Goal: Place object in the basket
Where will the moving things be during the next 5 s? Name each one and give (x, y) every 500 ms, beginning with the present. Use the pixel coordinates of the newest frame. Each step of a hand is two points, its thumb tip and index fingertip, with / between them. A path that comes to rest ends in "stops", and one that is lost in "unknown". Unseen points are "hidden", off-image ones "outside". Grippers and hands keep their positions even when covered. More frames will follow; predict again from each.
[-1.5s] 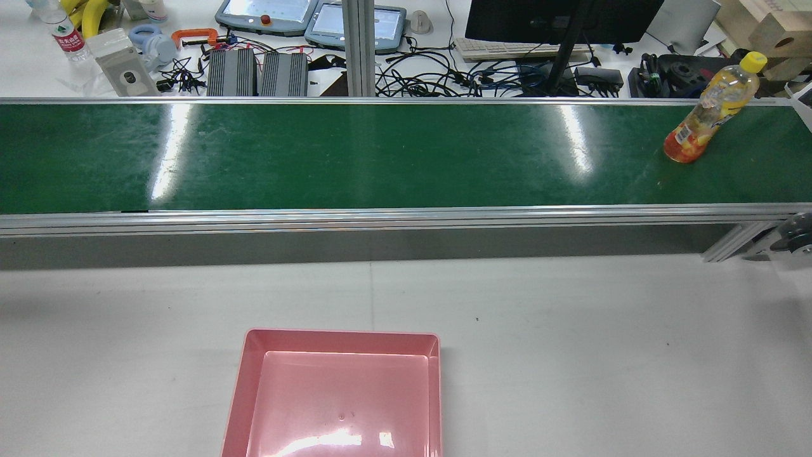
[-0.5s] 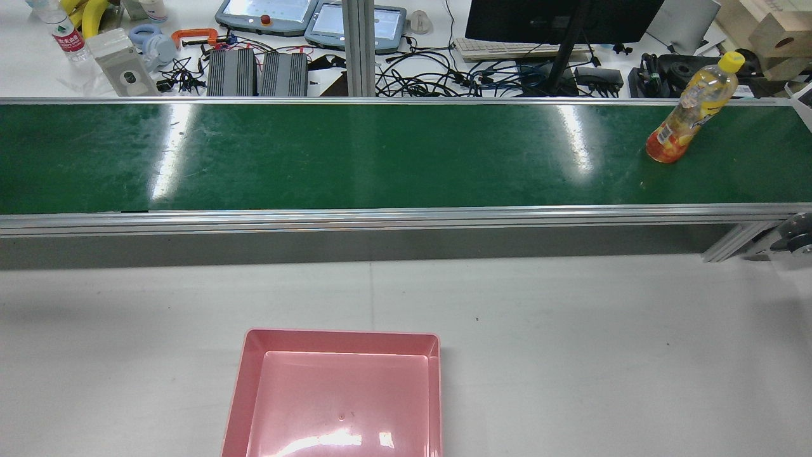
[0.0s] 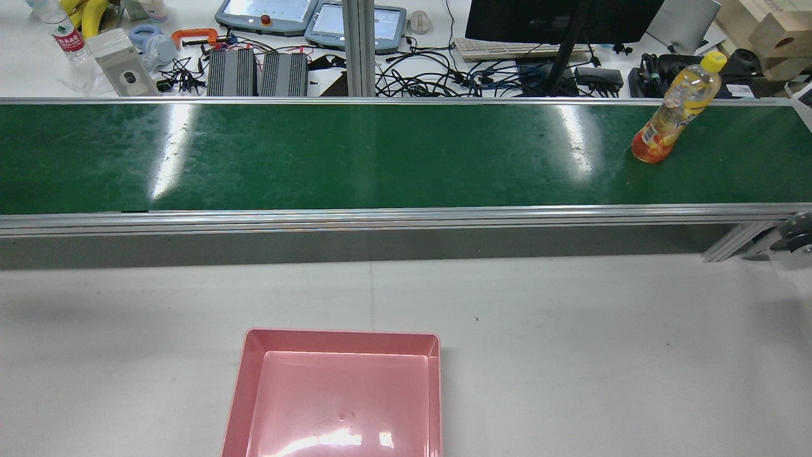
plastic drink bottle with yellow cap: (676, 108) (664, 108) (652, 108) (643, 108) (634, 108) (626, 108) (608, 108) (596, 108) (582, 108) (567, 108) (555, 108)
robot's left hand: outside outside outside outside outside outside outside outside (32, 36) (72, 56) (84, 48)

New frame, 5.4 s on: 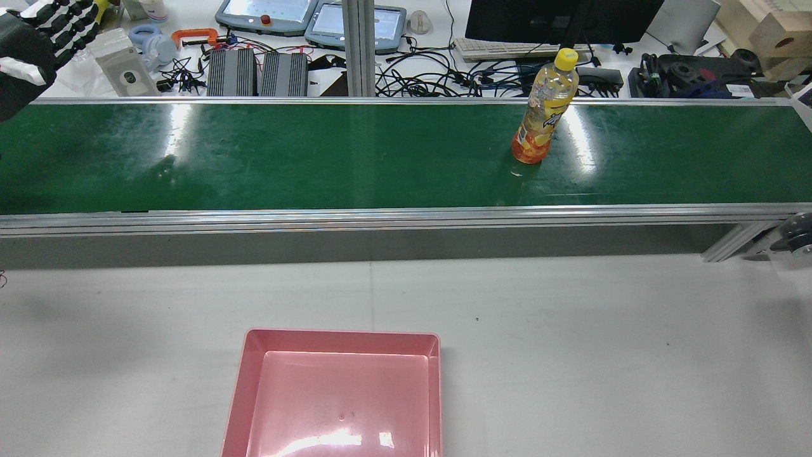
plastic drink bottle with yellow cap: (546, 108) (538, 108) (526, 108) (513, 108) (498, 108) (484, 108) (471, 107) (458, 107) (449, 107) (439, 107) (427, 107)
black and white robot hand: (42, 83)/(84, 0) (48, 79)/(91, 0) (76, 92)/(115, 1) (100, 103)/(136, 2) (104, 104)/(140, 5) (106, 104)/(142, 6) (106, 103)/(141, 5) (106, 102)/(140, 4) (108, 102)/(140, 3) (117, 102)/(140, 1) (124, 104)/(142, 1)

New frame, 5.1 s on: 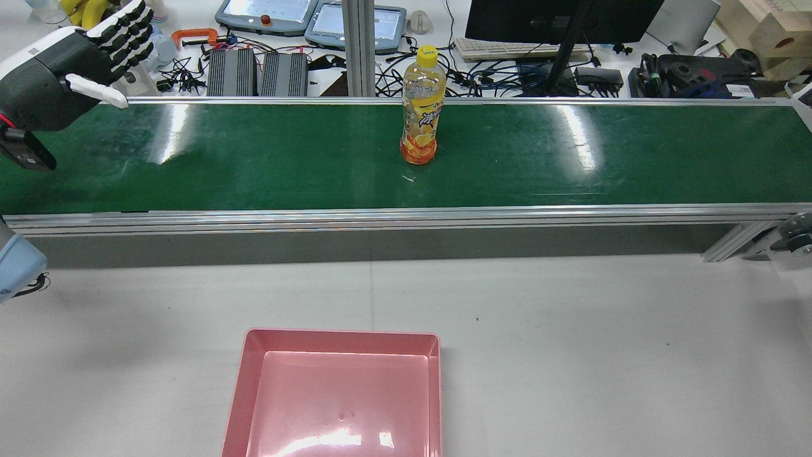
plastic drink bottle with yellow cap: (422, 107) (408, 107) (392, 107) (377, 107) (362, 107) (355, 107) (342, 107) (332, 107) (313, 107) (300, 107) (291, 107)
black and white robot hand: (126, 105)/(143, 1) (123, 108)/(141, 5) (123, 113)/(134, 13) (121, 111)/(132, 12) (119, 108)/(131, 9) (120, 107)/(135, 7) (147, 84)/(157, 1) (182, 93)/(194, 1) (208, 110)/(221, 11) (222, 120)/(235, 19) (226, 123)/(241, 22)

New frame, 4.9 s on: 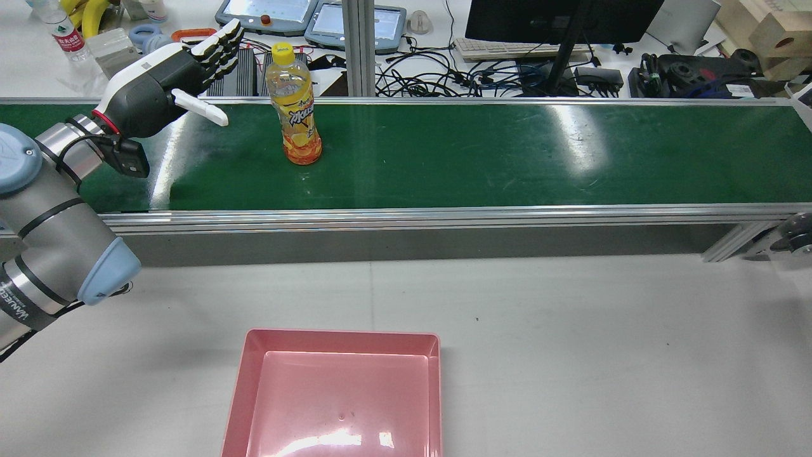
plastic drink bottle with yellow cap: (294, 107) (280, 107) (265, 106) (254, 105) (250, 105) (277, 129) (313, 177) (330, 242) (348, 307) (368, 352) (389, 365)
black and white robot hand: (226, 123)/(239, 22) (228, 122)/(248, 26) (240, 124)/(265, 31) (255, 121)/(280, 47) (257, 112)/(279, 73) (283, 137)/(310, 108) (319, 194)/(353, 156) (342, 273)/(383, 215) (365, 351)/(413, 274) (351, 416)/(437, 289) (347, 435)/(446, 280)

